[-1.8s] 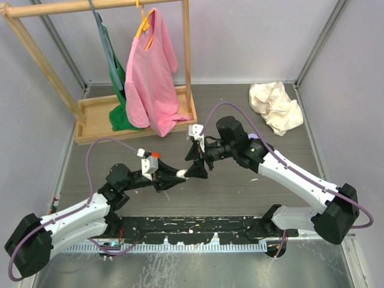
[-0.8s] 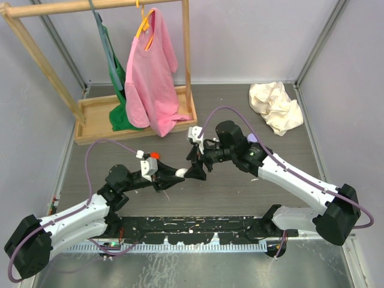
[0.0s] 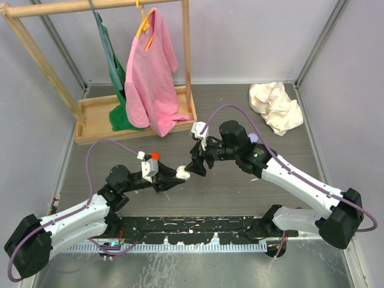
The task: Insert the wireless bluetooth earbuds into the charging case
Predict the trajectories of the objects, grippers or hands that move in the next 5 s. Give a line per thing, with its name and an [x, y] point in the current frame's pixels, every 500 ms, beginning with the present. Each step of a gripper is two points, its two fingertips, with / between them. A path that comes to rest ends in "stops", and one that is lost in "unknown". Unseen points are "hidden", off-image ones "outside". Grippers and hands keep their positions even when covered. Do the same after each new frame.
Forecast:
white charging case: [182, 173] [180, 164] [176, 161] stops
robot's left gripper: [184, 175]/[185, 179] [181, 167]/[182, 171] [176, 162]/[178, 165] stops
robot's right gripper: [185, 168]/[190, 152] [188, 159]/[197, 144] [204, 147]/[218, 139] [221, 151]/[233, 148] [227, 148]/[235, 147] [230, 149]/[236, 148] [229, 151]/[235, 151] [230, 151]/[234, 151] [232, 152]/[235, 152] [221, 144]/[224, 143] [200, 144]/[203, 142]

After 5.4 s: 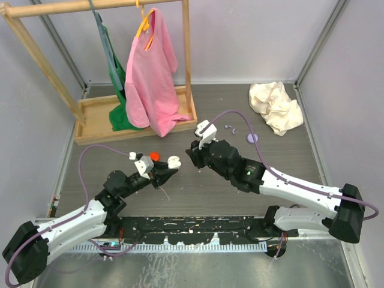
robot's right gripper: [187, 150]/[190, 148] [174, 158]/[177, 156] [169, 161]/[172, 158] [169, 163]/[172, 160] [168, 165]/[174, 159] [172, 162]/[182, 152] [196, 141]/[208, 135] [209, 140]/[220, 136] [210, 142]/[218, 139] [212, 141]/[217, 139] [216, 142]/[217, 142]

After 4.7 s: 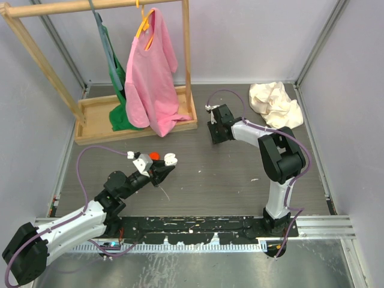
white earbud: hidden hidden [218, 170] [218, 170] [217, 170] [217, 170] [216, 169] [215, 168] hidden [186, 162] hidden
robot's right gripper: [214, 141]/[217, 140] [217, 144]/[218, 144] [218, 164]/[219, 163] [215, 173]/[218, 172] [214, 170]/[222, 168] [213, 167]/[221, 166] [214, 168]/[220, 168] [215, 166]/[219, 166] [203, 155]/[207, 154] [190, 154]/[193, 153] [180, 156]/[182, 153]

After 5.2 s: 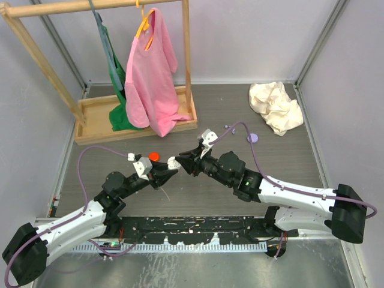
robot's right gripper: [176, 157]/[179, 154] [174, 160]/[177, 158] [175, 160]/[177, 157] [173, 161]/[176, 158] [172, 164]/[177, 159] [171, 167]/[180, 157] [176, 161]/[185, 148] [173, 173]/[178, 161] [175, 177]/[178, 164] [178, 179]/[181, 165] [185, 162]/[195, 149]

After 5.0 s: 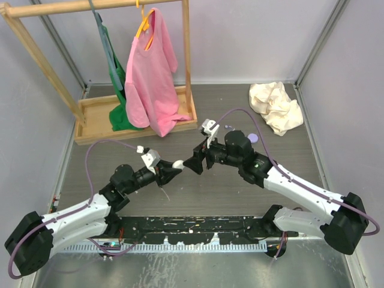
white charging case: [178, 165] [169, 165] [159, 166] hidden [155, 168] stops
robot's left gripper: [178, 165]/[181, 168] [166, 163]/[170, 164] [158, 170]/[162, 169] [155, 170]/[159, 167] [151, 171]/[159, 164] [141, 175]/[154, 168] [134, 164]/[152, 158] [132, 153]/[151, 149] stops
robot's right gripper: [184, 163]/[193, 150] [198, 158]/[213, 150] [207, 161]/[222, 154] [211, 156]/[227, 150] [211, 156]/[227, 151] [211, 158]/[228, 152] [218, 146]/[237, 143] [238, 136]/[256, 137] [247, 137]/[262, 140] [246, 138]/[258, 141] [244, 139]/[255, 141]

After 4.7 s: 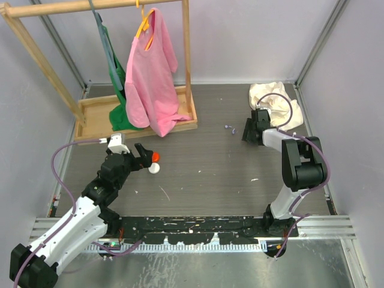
robot's left gripper: [132, 154]/[151, 151] [134, 154]/[153, 151] [142, 153]/[159, 153] [154, 155]/[169, 157] [164, 157]/[176, 161] [172, 158]/[180, 163] [175, 158]/[179, 162] [176, 158]/[179, 162] [177, 159]/[179, 162] [177, 162]/[178, 164] [175, 162]/[177, 165]
robot's right gripper: [247, 138]/[257, 140] [239, 142]/[249, 144] [215, 149]/[225, 146] [198, 158]/[206, 150] [188, 166]/[191, 154] [181, 166]/[183, 154] [178, 165]/[180, 152] [176, 166]/[178, 153] [175, 166]/[177, 153] [176, 170]/[178, 152] [180, 173]/[183, 152]

